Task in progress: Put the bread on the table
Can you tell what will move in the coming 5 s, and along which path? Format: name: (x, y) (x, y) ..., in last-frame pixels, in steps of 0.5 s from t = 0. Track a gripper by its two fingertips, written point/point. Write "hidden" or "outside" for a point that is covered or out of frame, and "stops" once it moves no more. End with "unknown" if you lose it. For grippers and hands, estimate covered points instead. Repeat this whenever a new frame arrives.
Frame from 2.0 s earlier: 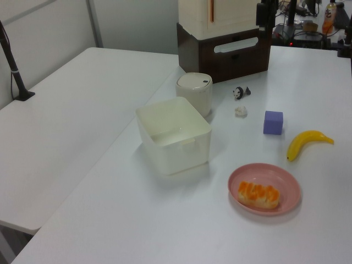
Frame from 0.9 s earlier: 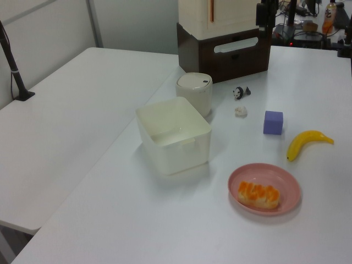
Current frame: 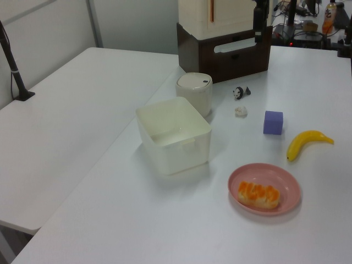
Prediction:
gripper: (263, 32)/(259, 43) (262, 37)/(260, 44) (263, 34)/(259, 43) (257, 43)/(256, 54) (258, 62)/(256, 76) (269, 88)/(270, 105) (273, 118)/(273, 136) (277, 150)/(278, 170) (272, 171)/(267, 190) (269, 182)/(262, 202) (267, 190)/(263, 202)

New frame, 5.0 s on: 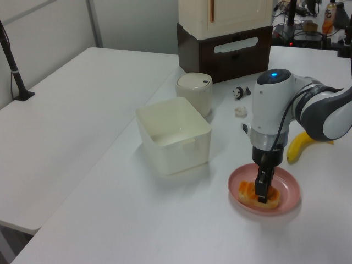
orange-topped bread loaf: (259, 195) (260, 180) (249, 123) (242, 105) (247, 123) stops
gripper: (267, 190)/(263, 202) (268, 176)/(264, 187) (257, 122)/(256, 131) (248, 100)/(246, 107) (245, 107)/(242, 118) (241, 92)/(238, 104) (255, 55)/(252, 65) (278, 32)/(274, 43) (279, 31)/(275, 42) (269, 41)/(265, 52) (263, 38)/(257, 49)

